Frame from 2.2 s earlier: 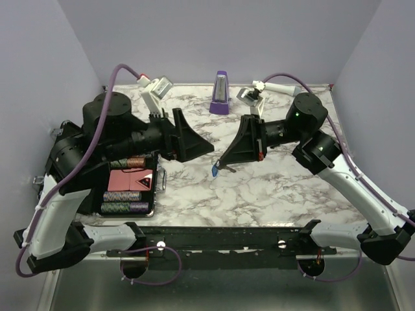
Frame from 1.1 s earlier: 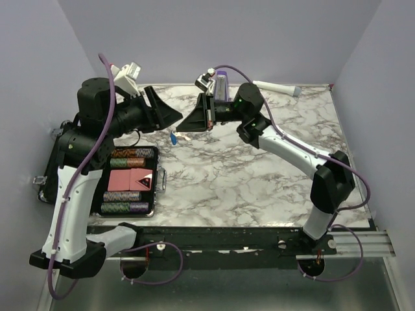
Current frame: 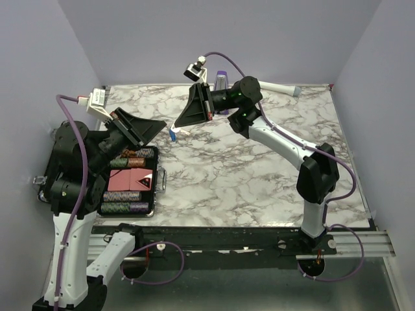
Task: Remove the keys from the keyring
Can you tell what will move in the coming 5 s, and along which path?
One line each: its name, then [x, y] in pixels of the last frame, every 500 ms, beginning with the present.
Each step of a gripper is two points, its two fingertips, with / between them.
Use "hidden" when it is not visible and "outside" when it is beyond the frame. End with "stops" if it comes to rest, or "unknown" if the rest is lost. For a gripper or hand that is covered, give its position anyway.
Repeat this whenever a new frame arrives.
blue key tag: [172, 135] [170, 132] [170, 132] [170, 131] [171, 132] [174, 139] [174, 142] [178, 145] [185, 148] [190, 159] [192, 187]
silver key with keyring: [182, 131] [181, 129] [180, 128] [180, 128] [182, 130] [186, 135] [188, 140] [191, 142] [192, 143] [192, 144] [192, 148]
robot's left gripper: [162, 122]/[165, 120] [164, 122]/[166, 120] [165, 120]/[167, 119] [167, 119]/[167, 119] [171, 118]/[171, 118] [182, 128]/[182, 128] [184, 131]/[184, 131] [186, 131]/[186, 131] stops
robot's right gripper: [174, 126]/[174, 126] [174, 125]/[174, 125] [173, 124]/[173, 124] [173, 123]/[173, 123] [174, 124]/[174, 124] [177, 131]/[177, 131] [181, 136]/[181, 136] [183, 140]/[183, 140] [185, 141]/[185, 141] [186, 141]/[186, 141] [186, 144]/[186, 144]

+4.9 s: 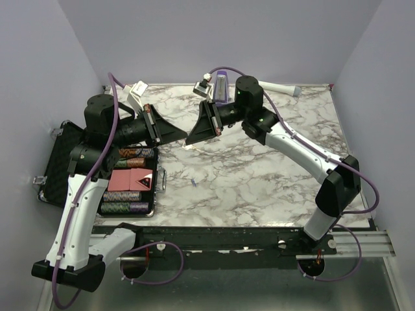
blue key tag: [193, 182] [188, 214] [188, 214] [188, 214] [188, 214] [188, 214] [190, 208] [199, 187] [218, 158] [221, 162] [221, 162]
silver key with keyring: [192, 148] [192, 147] [192, 146] [204, 144] [215, 151] [217, 153] [218, 152] [219, 150] [226, 147] [232, 155] [242, 157]
robot's left gripper: [187, 133]/[187, 133] [186, 132]/[186, 132] [171, 148]/[181, 145] [174, 175]/[189, 174] [175, 198]/[188, 197] [180, 206]/[189, 205] [185, 208]/[185, 208] [193, 185]/[193, 185] [212, 156]/[212, 156] [198, 153]/[217, 153] [172, 162]/[193, 162]
robot's right gripper: [186, 144]/[186, 144] [185, 144]/[185, 144] [186, 141]/[186, 141] [204, 138]/[204, 138] [213, 148]/[213, 148] [214, 149]/[214, 149] [215, 150]/[215, 150] [216, 145]/[216, 145] [224, 143]/[224, 143] [230, 150]/[230, 150] [241, 152]/[241, 152]

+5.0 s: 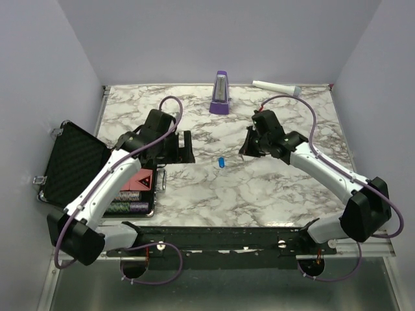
robot's left gripper: [173, 162]/[194, 161] [164, 166]/[185, 166] [165, 166]/[186, 166] [164, 162]/[185, 162] [151, 154]/[173, 154] [137, 154]/[159, 154] [128, 156]/[149, 153] [126, 140]/[147, 138] stops
robot's right gripper: [241, 152]/[241, 152] [235, 153]/[235, 153] [233, 153]/[239, 155] [228, 146]/[244, 148] [235, 147]/[256, 148] [240, 147]/[261, 148] [238, 150]/[257, 152] [238, 151]/[257, 152] [240, 154]/[260, 158] [241, 162]/[262, 165] [234, 177]/[252, 180]

